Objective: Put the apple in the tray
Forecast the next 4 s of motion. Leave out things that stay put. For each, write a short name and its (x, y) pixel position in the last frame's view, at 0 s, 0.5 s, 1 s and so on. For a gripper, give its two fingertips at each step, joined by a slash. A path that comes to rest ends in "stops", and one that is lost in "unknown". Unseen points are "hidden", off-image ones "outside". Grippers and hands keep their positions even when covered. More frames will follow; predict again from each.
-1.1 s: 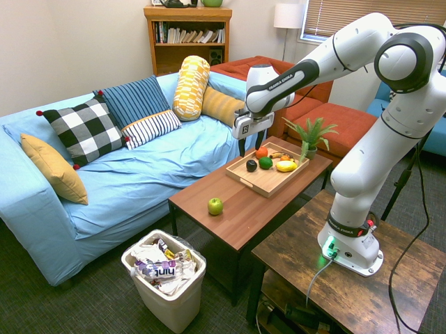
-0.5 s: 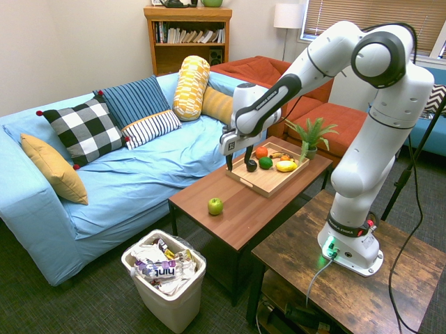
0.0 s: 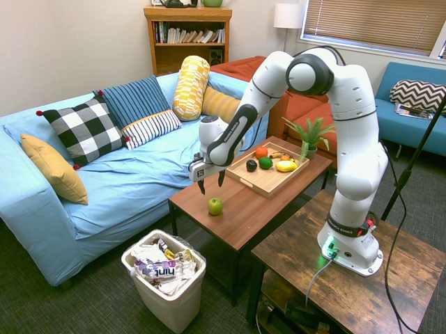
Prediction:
green apple: (215, 206) (215, 206) (216, 206) (217, 204) (227, 181) (239, 164) (259, 161) (264, 168) (265, 173)
robot gripper: (204, 194)/(220, 186) (203, 203)/(219, 195) (209, 208)/(225, 200) (210, 210)/(226, 202) (220, 185)/(235, 179) (232, 167)/(246, 162) (252, 164)/(266, 161) (257, 171)/(271, 168) (259, 175)/(272, 171)

